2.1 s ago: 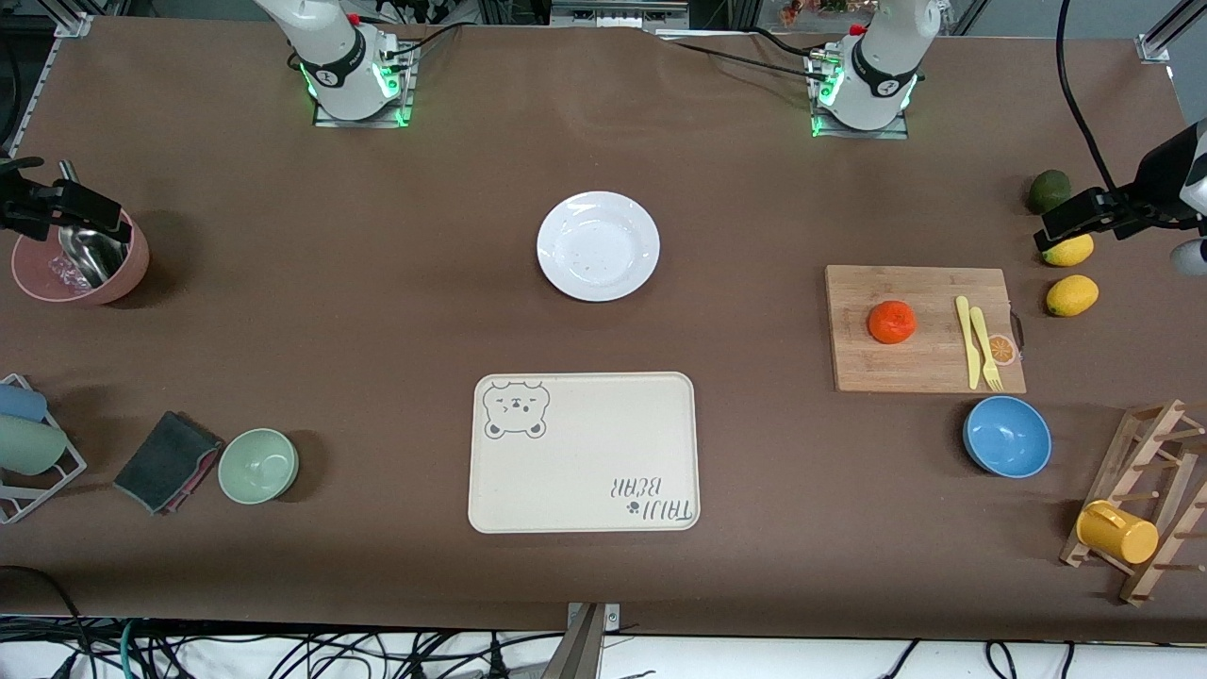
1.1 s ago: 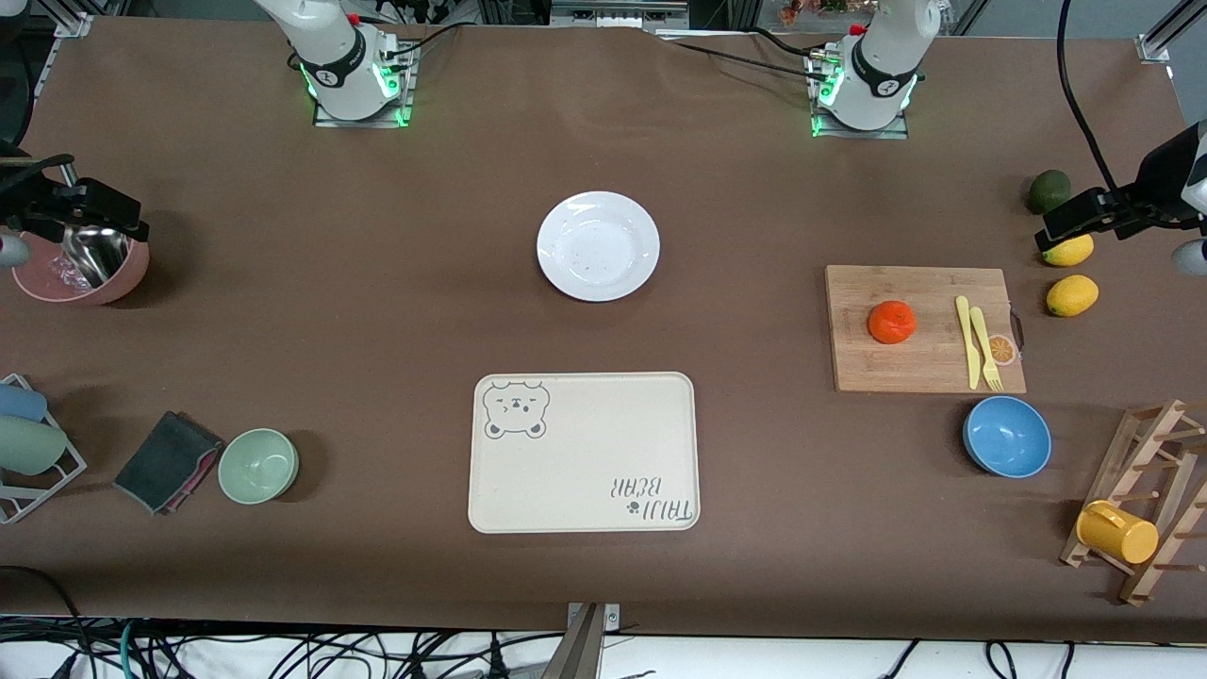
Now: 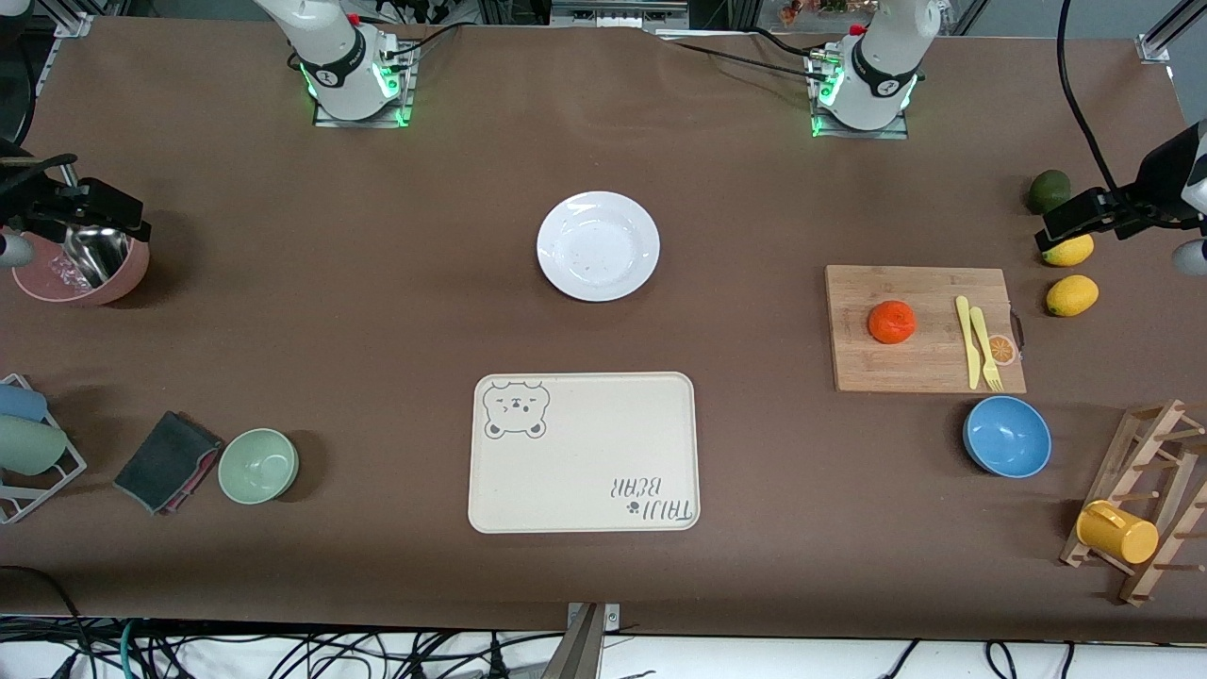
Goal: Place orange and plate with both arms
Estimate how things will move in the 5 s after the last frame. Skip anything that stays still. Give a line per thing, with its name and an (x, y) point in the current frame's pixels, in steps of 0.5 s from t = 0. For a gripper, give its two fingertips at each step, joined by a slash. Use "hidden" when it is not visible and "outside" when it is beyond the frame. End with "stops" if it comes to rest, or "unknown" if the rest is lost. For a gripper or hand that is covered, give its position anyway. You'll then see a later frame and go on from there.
robot's left gripper: (1041, 243)/(1113, 232) (1041, 243)/(1113, 232) (1040, 243)/(1113, 233) (1040, 240)/(1112, 229) (1040, 230)/(1112, 219) (1041, 219)/(1115, 209) (1018, 221)/(1091, 212) (986, 272)/(1052, 263) (945, 301)/(1002, 292) (915, 320)/(967, 311) (895, 333)/(945, 326)

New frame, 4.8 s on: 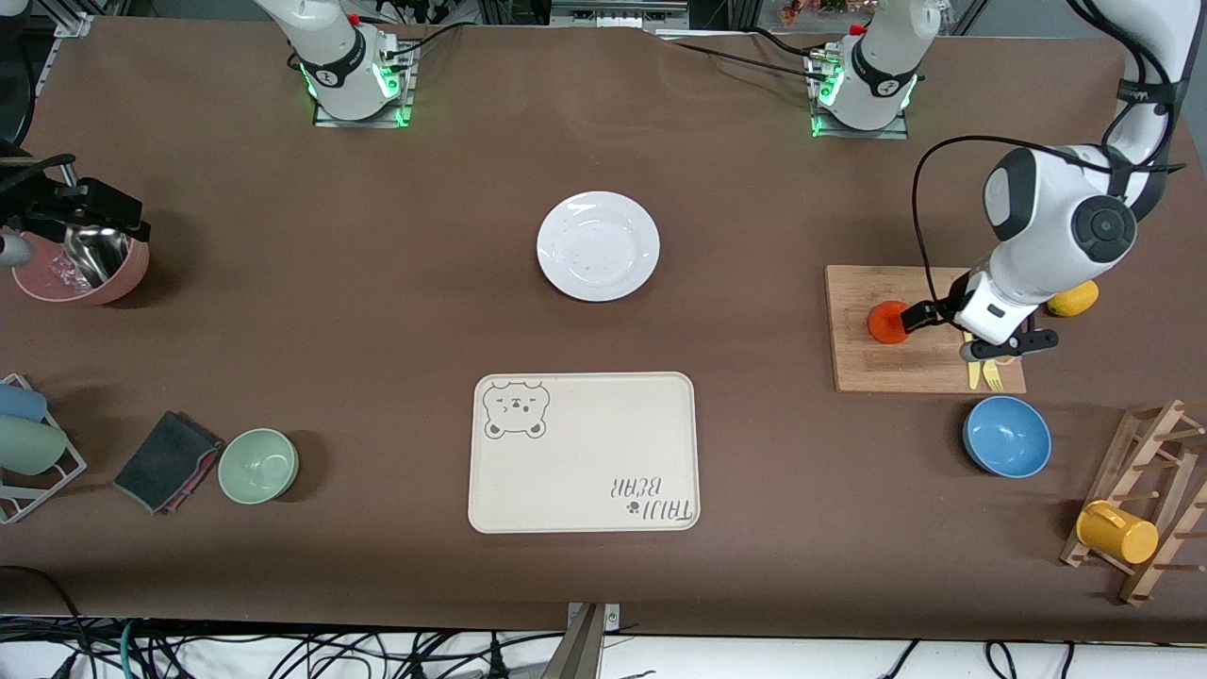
orange: (892, 323) (891, 325) (889, 327) (884, 332) (780, 321) (676, 268) (625, 246) (606, 243) (607, 253) stops
robot's left gripper: (907, 329)/(957, 321) (880, 331)/(928, 325) (875, 324)/(917, 318) (865, 331)/(901, 329) (770, 318)/(809, 320) (650, 262)/(688, 263) (596, 224)/(632, 226) (586, 240)/(620, 240) (586, 250)/(628, 249) (635, 293)/(687, 288) (788, 310)/(847, 298)
robot's right gripper: (67, 235)/(144, 234) (68, 235)/(145, 234) (68, 235)/(145, 234) (68, 235)/(145, 234) (68, 235)/(145, 234) (70, 235)/(146, 234) (72, 236)/(148, 234) (73, 236)/(148, 235) (83, 241)/(157, 239) (85, 241)/(159, 239) (118, 249)/(189, 243)

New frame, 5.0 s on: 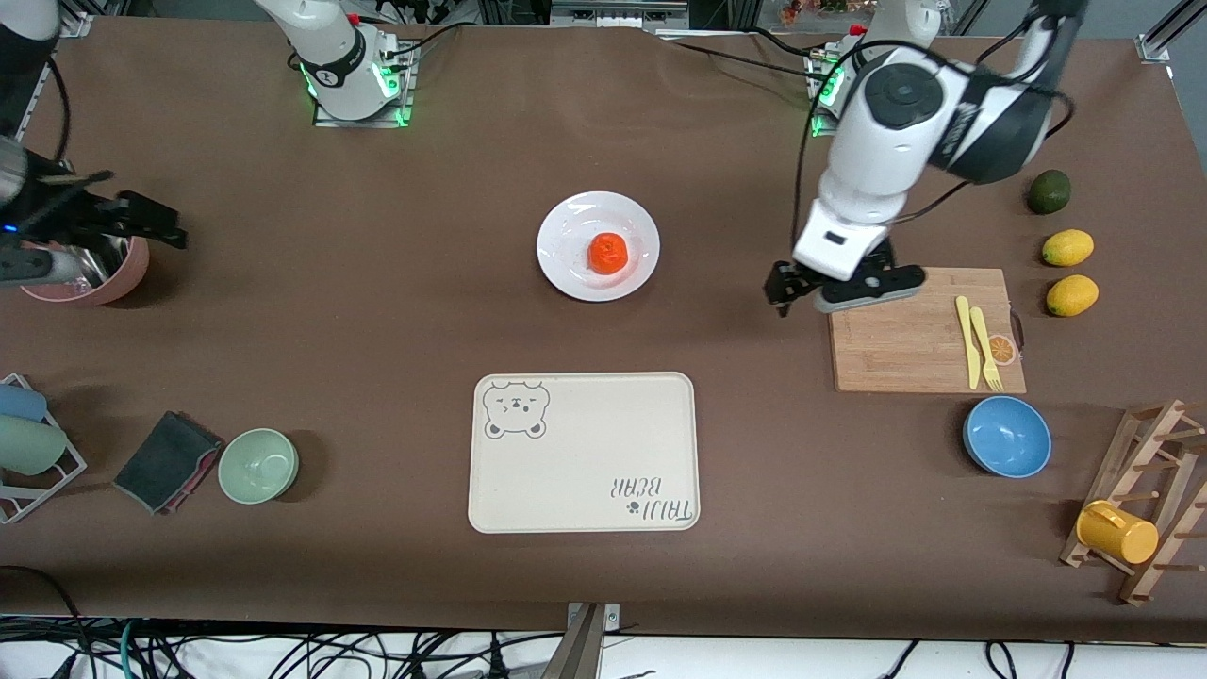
robot's left gripper: (779, 311)/(838, 299) (899, 298)/(962, 284) (997, 231)/(1064, 214) (1037, 210)/(1109, 193) (1015, 214)/(1089, 212) (1015, 213)/(1089, 212) (1015, 220)/(1089, 217) (1026, 223)/(1098, 218) (1044, 224)/(1116, 217) stops
robot's right gripper: (108, 246)/(180, 242) (304, 270)/(362, 250) (431, 263)/(479, 248) (466, 243)/(503, 228) (518, 243)/(546, 226) (536, 245)/(565, 224) (531, 244)/(556, 222) (523, 253)/(544, 235) (533, 254)/(550, 240) (548, 251)/(558, 243) (561, 253)/(562, 252)

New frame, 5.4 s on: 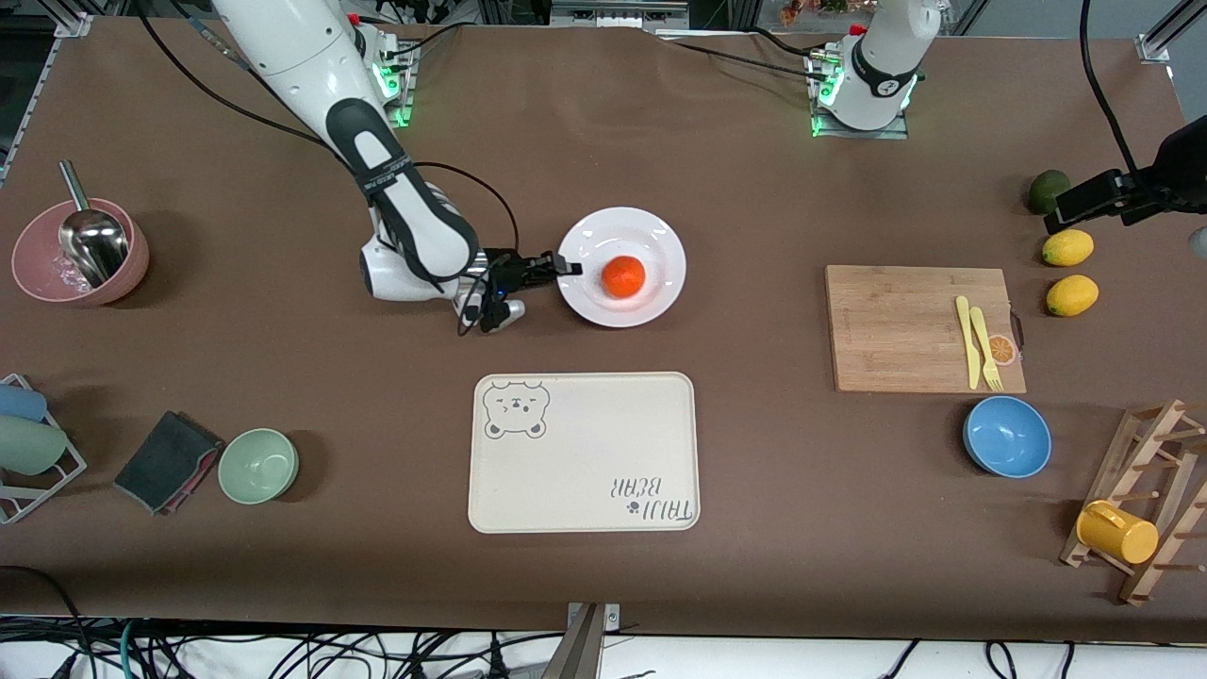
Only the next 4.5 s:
orange: (622, 277) (703, 310) (682, 390) (640, 468) (628, 491) stops
white plate: (621, 266) (700, 286) (683, 364) (645, 443) (634, 467) stops
robot's right gripper: (578, 270)/(580, 269) (664, 271)/(666, 271) (652, 337)/(653, 337) (604, 424)/(605, 424) (594, 437)/(599, 440) (564, 435)/(600, 436) (493, 424)/(541, 407) (395, 376)/(452, 357) (311, 279)/(380, 267) (278, 263)/(340, 255)

